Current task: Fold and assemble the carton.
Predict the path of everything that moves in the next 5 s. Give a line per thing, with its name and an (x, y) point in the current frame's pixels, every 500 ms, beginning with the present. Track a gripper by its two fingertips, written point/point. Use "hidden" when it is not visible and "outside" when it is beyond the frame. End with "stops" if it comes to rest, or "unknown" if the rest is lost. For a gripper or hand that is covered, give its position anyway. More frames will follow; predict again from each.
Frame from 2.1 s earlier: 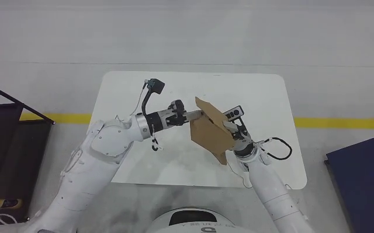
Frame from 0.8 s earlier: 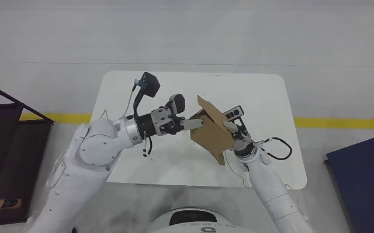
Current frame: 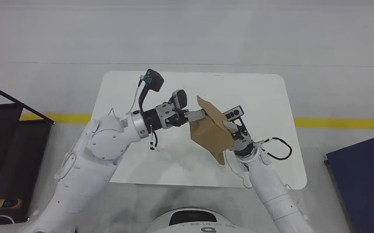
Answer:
brown cardboard carton: (212, 131) (212, 130) (216, 130) (213, 135) (211, 137) (211, 138) (210, 139) stops
left gripper: (205, 114)/(182, 91) (193, 98)/(175, 80) (166, 64)/(183, 99) (188, 79)/(196, 110) (206, 92)/(209, 115) (200, 91)/(205, 112) (201, 98)/(203, 118) (204, 104)/(203, 123) (204, 105)/(203, 124) (204, 106)/(203, 125) (201, 118)/(200, 130)
right gripper: (223, 123)/(221, 138) (223, 123)/(221, 138) (228, 122)/(224, 138) (223, 128)/(221, 142) (220, 130)/(219, 145) (220, 130)/(219, 145) (219, 131)/(218, 146) stops

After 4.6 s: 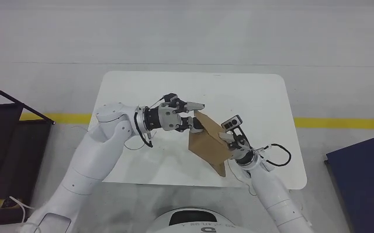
brown cardboard carton: (210, 142) (212, 141) (211, 141) (207, 142) (206, 143) (205, 142) (203, 141) (202, 140) stops
left gripper: (205, 106)/(203, 125) (200, 121)/(200, 131) (195, 133)/(195, 139) (192, 135)/(191, 142) (188, 134)/(186, 144) (187, 134)/(182, 145) (188, 135)/(183, 145) (191, 135)/(183, 145) (191, 131)/(182, 142) (192, 130)/(182, 142) (184, 120)/(177, 138)
right gripper: (219, 135)/(217, 149) (220, 133)/(219, 148) (218, 134)/(218, 149) (213, 135)/(214, 150) (211, 135)/(211, 150) (210, 134)/(210, 150) (209, 133)/(210, 149) (208, 131)/(208, 147) stops

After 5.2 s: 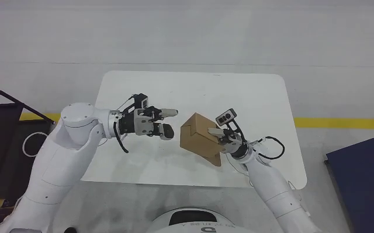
brown cardboard carton: (202, 137) (200, 143) (201, 145) (213, 132) (212, 132) (212, 132) (212, 132) (212, 132) (212, 132) (209, 126) (209, 120)
left gripper: (178, 112)/(173, 135) (157, 97)/(161, 127) (140, 86)/(151, 121) (140, 86)/(151, 121) (140, 86)/(151, 121) (140, 86)/(151, 121) (145, 88)/(154, 121) (165, 91)/(171, 121) (189, 93)/(190, 121) (201, 99)/(197, 123) (196, 91)/(198, 118)
right gripper: (208, 130)/(209, 146) (194, 140)/(197, 144) (186, 147)/(192, 141) (201, 142)/(209, 135) (205, 133)/(214, 132) (222, 114)/(234, 132) (227, 131)/(236, 147) (217, 138)/(225, 153) (215, 132)/(222, 150) (214, 120)/(218, 138) (223, 111)/(222, 128)

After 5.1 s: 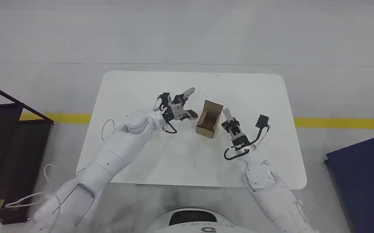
brown cardboard carton: (209, 119) (209, 119) (206, 119) (204, 119) (203, 120) (204, 122) (205, 123) (210, 128) (213, 136) stops
left gripper: (194, 89)/(198, 116) (178, 96)/(186, 123) (169, 100)/(179, 127) (163, 100)/(175, 127) (157, 101)/(172, 127) (155, 100)/(170, 127) (154, 100)/(170, 126) (157, 104)/(171, 130) (181, 122)/(174, 144) (199, 135)/(184, 148) (206, 137)/(193, 145)
right gripper: (225, 109)/(223, 126) (217, 117)/(219, 130) (210, 122)/(213, 133) (206, 125)/(209, 133) (208, 125)/(208, 132) (212, 125)/(211, 133) (213, 125)/(212, 133) (219, 132)/(217, 139) (213, 137)/(211, 144) (214, 136)/(218, 144) (219, 135)/(225, 148)

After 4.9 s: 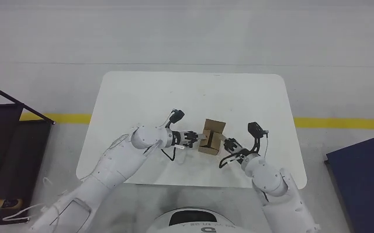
brown cardboard carton: (212, 137) (209, 136) (210, 135) (211, 134) (212, 137) (212, 137) (214, 134) (215, 132) (209, 133) (203, 133) (200, 133)
left gripper: (206, 136)/(192, 146) (207, 138)/(198, 144) (205, 136)/(195, 141) (201, 131)/(190, 138) (190, 115)/(175, 131) (205, 114)/(187, 129) (212, 117)/(193, 129) (213, 123)/(193, 132) (206, 130)/(188, 136) (200, 134)/(185, 138) (197, 135)/(184, 139)
right gripper: (219, 135)/(225, 147) (219, 137)/(223, 150) (216, 136)/(222, 149) (214, 136)/(221, 149) (213, 141)/(221, 151) (209, 149)/(215, 159) (214, 148)/(217, 157) (223, 137)/(226, 148) (218, 135)/(221, 143) (214, 132)/(216, 140) (208, 130)/(211, 139)

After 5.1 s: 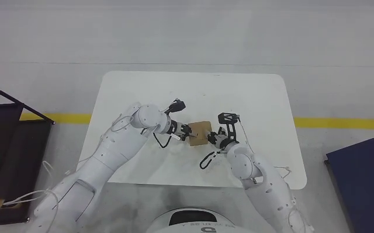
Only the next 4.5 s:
left gripper: (197, 136)/(184, 139) (196, 137)/(184, 141) (196, 136)/(185, 140) (196, 135)/(184, 139) (196, 136)/(185, 139) (189, 133)/(180, 138) (182, 130)/(174, 138) (184, 134)/(177, 141) stops
right gripper: (205, 132)/(209, 140) (212, 127)/(215, 137) (208, 130)/(211, 139) (206, 130)/(209, 139) (206, 131)/(209, 139) (203, 129)/(207, 138) (200, 126)/(205, 136) (195, 128)/(199, 138) (191, 130)/(194, 140) (195, 128)/(197, 137)

